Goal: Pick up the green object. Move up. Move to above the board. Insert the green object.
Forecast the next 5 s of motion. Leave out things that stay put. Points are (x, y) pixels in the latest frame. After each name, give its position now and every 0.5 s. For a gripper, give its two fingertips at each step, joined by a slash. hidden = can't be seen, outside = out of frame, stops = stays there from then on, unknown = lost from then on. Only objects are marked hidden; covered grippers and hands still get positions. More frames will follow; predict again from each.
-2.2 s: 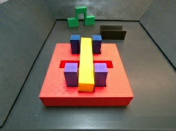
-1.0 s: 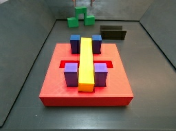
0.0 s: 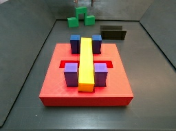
green arch-shaped block: (81, 17) (81, 17) (81, 17) (81, 17) (81, 17) (81, 16) (81, 16) (81, 15) (82, 5) hidden hidden
gripper: (92, 6)/(77, 7) (92, 5)/(77, 6) (89, 9)/(75, 10) (88, 12)/(74, 13) (84, 13)/(78, 13) (84, 13)/(78, 13) (84, 12)/(78, 13) (84, 11)/(77, 12) outside outside outside

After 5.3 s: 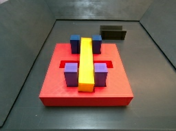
green arch-shaped block: hidden hidden hidden (87, 7) (87, 33) (90, 40) (90, 40) (93, 41) (89, 44) (85, 46) (85, 49)
gripper: outside outside outside outside (94, 28)/(78, 28) (97, 34)/(83, 34) (97, 34)/(82, 34) (102, 35)/(87, 35) (97, 38)/(83, 38) (91, 41)/(77, 40) (92, 47)/(78, 46)

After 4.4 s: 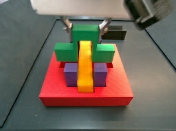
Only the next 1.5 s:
green arch-shaped block: (85, 45) (85, 49) (85, 51) (85, 52)
gripper: (92, 40)/(78, 40) (92, 44)/(78, 44) (92, 48)/(78, 47) (92, 48)/(78, 48)

